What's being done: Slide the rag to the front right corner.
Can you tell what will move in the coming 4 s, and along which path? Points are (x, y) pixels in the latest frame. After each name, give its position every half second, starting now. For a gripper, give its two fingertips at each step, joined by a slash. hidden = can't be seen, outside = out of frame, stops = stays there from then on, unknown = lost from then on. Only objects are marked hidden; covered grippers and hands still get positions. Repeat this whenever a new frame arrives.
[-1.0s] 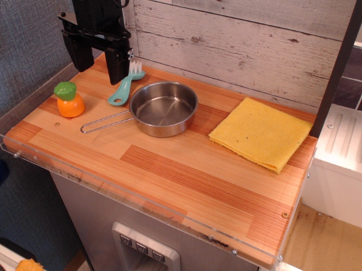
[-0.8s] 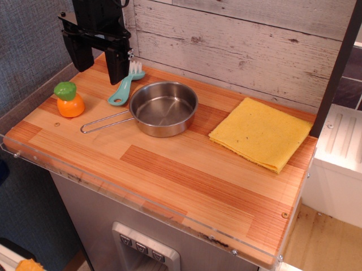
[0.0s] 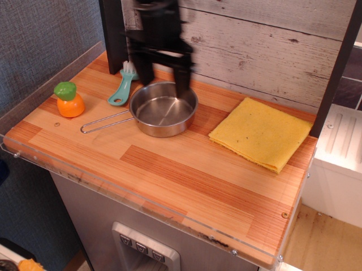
yellow folded rag: (261, 133) (261, 133) (261, 133) (259, 144) (256, 155) (239, 187) (234, 194) stops
black robot gripper: (148, 84)/(181, 97) (217, 107)/(256, 122) (245, 129)/(283, 144) (243, 141)/(281, 157) (240, 153)/(278, 170) (223, 186)/(262, 207) (218, 196)/(259, 217) (227, 164)/(270, 189) (221, 124)/(269, 147)

